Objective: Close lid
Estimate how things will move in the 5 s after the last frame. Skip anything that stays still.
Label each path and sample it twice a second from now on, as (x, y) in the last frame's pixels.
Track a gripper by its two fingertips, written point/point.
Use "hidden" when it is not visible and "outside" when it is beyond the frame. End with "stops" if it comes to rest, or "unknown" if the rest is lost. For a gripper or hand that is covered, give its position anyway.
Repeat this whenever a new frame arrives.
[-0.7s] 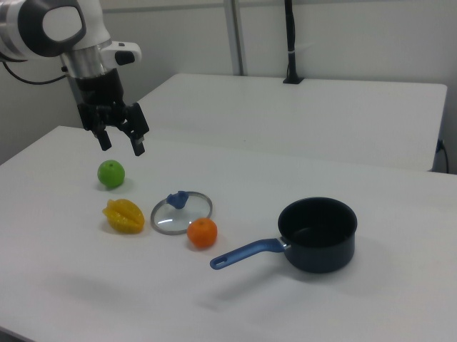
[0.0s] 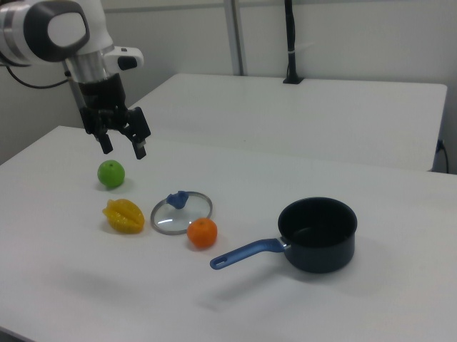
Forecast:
glass lid with blue knob: (181, 212) (181, 212) (181, 212) (181, 212) (182, 207) (182, 202) (195, 199) (244, 203) (293, 207) (311, 211) (312, 216)
gripper: (141, 157)/(111, 153) (161, 173)/(132, 167) (178, 193)/(151, 188) (187, 202)/(161, 197) (186, 205)/(165, 201) (185, 204)/(167, 200) (190, 186)/(173, 181) (244, 165)/(226, 160) (302, 190)/(282, 183) (326, 208)/(306, 198) (321, 208)/(301, 198)

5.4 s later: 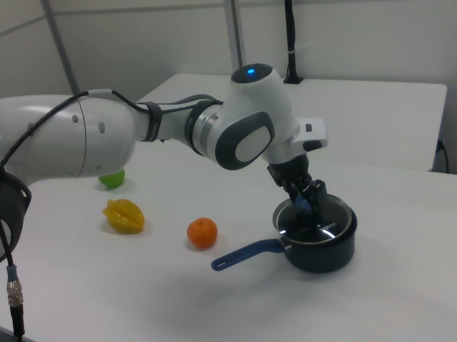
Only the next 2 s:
gripper: (318, 211)/(298, 201) (321, 213)/(301, 202) (323, 214)/(303, 203) (322, 213)/(302, 202) (312, 197)/(283, 183)

